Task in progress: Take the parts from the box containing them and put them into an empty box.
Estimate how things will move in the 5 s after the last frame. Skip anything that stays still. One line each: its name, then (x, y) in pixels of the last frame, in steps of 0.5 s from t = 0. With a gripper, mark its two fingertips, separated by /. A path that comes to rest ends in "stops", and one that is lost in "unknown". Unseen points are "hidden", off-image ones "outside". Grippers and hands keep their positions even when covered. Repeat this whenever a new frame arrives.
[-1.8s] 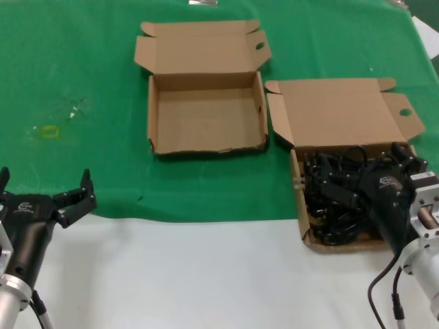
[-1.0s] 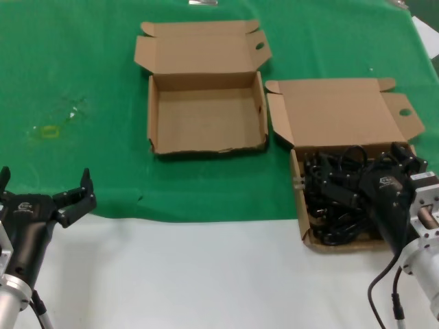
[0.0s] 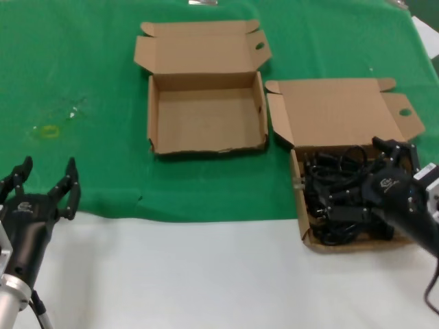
black bundled power cord: (346, 173) (346, 173) (346, 173) (346, 173) (346, 173) (346, 173) (346, 171) (346, 168) (328, 141) (291, 121) (249, 107)
robot's left gripper: (22, 167)/(69, 166) (37, 163)/(56, 163) (44, 163)/(50, 162) stops
robot's right gripper: (320, 182)/(376, 141) (349, 203)/(375, 137) (374, 214)/(368, 144) (372, 206)/(356, 142) (370, 197)/(355, 136) (363, 194)/(352, 148) (357, 186)/(350, 159) (356, 174)/(353, 161) (347, 148)/(345, 138) (299, 127)/(298, 117) (251, 112)/(250, 102)

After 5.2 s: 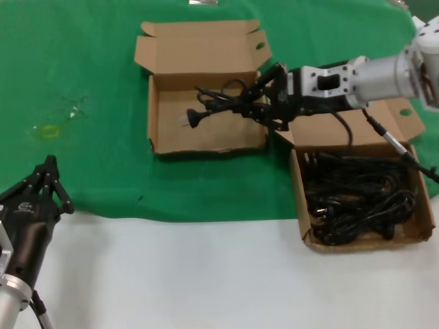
black bundled power cord: (233, 103) (224, 101) (215, 98) (209, 98) (215, 106) (221, 112) stops
robot's left gripper: (45, 163)/(50, 162) (45, 163)/(50, 162) (45, 163)/(50, 162) (45, 163)/(50, 162) (45, 163)/(50, 162) (45, 163)/(50, 162) (44, 163)/(50, 162) (37, 163)/(57, 163) (25, 166)/(67, 165) (11, 171)/(77, 169) (4, 174)/(82, 172)
robot's right gripper: (238, 109)/(238, 99) (215, 99)/(215, 89) (208, 102)/(208, 93) (209, 103)/(209, 93) (209, 103)/(209, 91) (207, 104)/(209, 79) (208, 112)/(211, 67) (205, 128)/(215, 71) (205, 145)/(231, 90) (223, 153)/(264, 108) (258, 157)/(311, 125)

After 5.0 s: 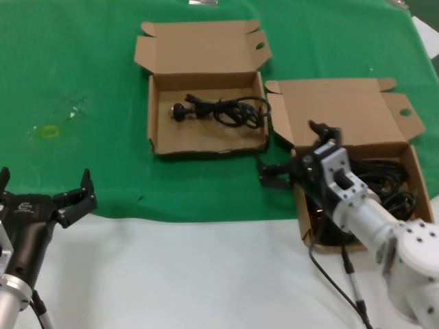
robot's right gripper: (258, 157)/(311, 125) (307, 160)/(370, 140) (331, 159)/(398, 146) stops

